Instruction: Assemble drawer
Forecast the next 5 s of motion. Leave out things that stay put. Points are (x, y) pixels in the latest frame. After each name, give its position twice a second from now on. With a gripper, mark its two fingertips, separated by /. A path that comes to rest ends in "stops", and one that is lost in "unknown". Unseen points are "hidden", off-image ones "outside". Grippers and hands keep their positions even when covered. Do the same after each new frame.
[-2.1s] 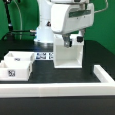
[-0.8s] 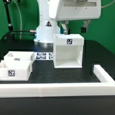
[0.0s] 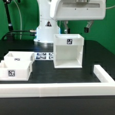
white drawer housing: (69, 51) (69, 51) (69, 51) (69, 51) (68, 51) (68, 51) (68, 52) (68, 56) (72, 59) (68, 59) (71, 60)
gripper: (70, 33)/(86, 32) (70, 34)/(87, 32) (70, 35)/(87, 33) (73, 40)/(88, 39) (78, 40)/(83, 39) (80, 39)/(81, 39) (80, 39)/(81, 39) (82, 44)/(83, 44) (85, 45)/(87, 45) (84, 47)/(86, 47) (86, 48)/(88, 48)

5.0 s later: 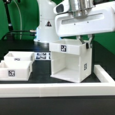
white drawer housing: (71, 60) (78, 60) (84, 60) (86, 62) (89, 64) (91, 65) (91, 65) (90, 64) stops
gripper: (86, 48)/(88, 48) (88, 49)/(89, 49) (90, 50)/(91, 50) (92, 52)/(92, 52) (94, 56)/(95, 56) (98, 57)/(98, 57) (96, 56)/(101, 57) (94, 54)/(102, 55) (80, 39)/(91, 36) (72, 41)/(89, 38) (56, 43)/(77, 39)

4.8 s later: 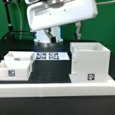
gripper: (59, 42)/(79, 38) (55, 43)/(76, 39) (37, 49)/(57, 48) (35, 50)/(56, 49) (27, 55)/(47, 54) (24, 60)/(43, 60) (20, 65)/(38, 64) (19, 71)/(37, 71) (20, 71)/(35, 71) (27, 71)/(29, 71) (27, 71)/(29, 71)

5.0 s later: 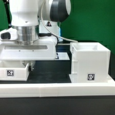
white drawer with knob: (13, 70) (17, 67) (19, 67) (22, 69) (31, 70) (39, 72) (45, 73) (48, 73) (51, 75) (55, 75) (57, 75)
gripper: (27, 71)/(29, 71) (31, 67)/(32, 67) (32, 67)/(33, 67) (32, 67)/(33, 67) (36, 68)/(36, 67) (34, 69)/(34, 68) (36, 69)/(36, 69) (44, 69)/(44, 69) (45, 71)/(45, 70) (50, 71)/(50, 71) (52, 71)/(52, 71)

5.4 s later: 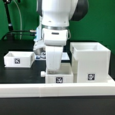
white drawer with knob: (59, 76) (61, 75) (62, 75) (64, 75) (65, 76) (66, 76) (66, 76) (66, 77) (66, 77) (66, 77) (68, 77)
gripper: (52, 72)/(52, 71) (53, 72)/(53, 71) (55, 72)/(55, 72) (57, 73)/(57, 72) (58, 73)/(58, 72) (59, 74)/(58, 72) (59, 68)/(58, 61) (53, 61)/(53, 54) (49, 65)/(49, 57) (30, 69)/(31, 60) (36, 74)/(37, 64)

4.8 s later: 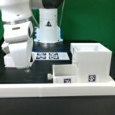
white drawer with knob: (66, 77) (71, 76) (76, 76) (83, 76) (83, 76) (86, 76) stops
gripper: (29, 72)/(30, 63) (46, 75)/(46, 65) (58, 75)/(59, 64) (63, 74)/(63, 64) (59, 75)/(60, 65) (63, 76)/(65, 65) (64, 76)/(66, 65) (53, 66)/(56, 57) (40, 54)/(45, 47) (40, 55)/(45, 48) (30, 52)/(41, 46)

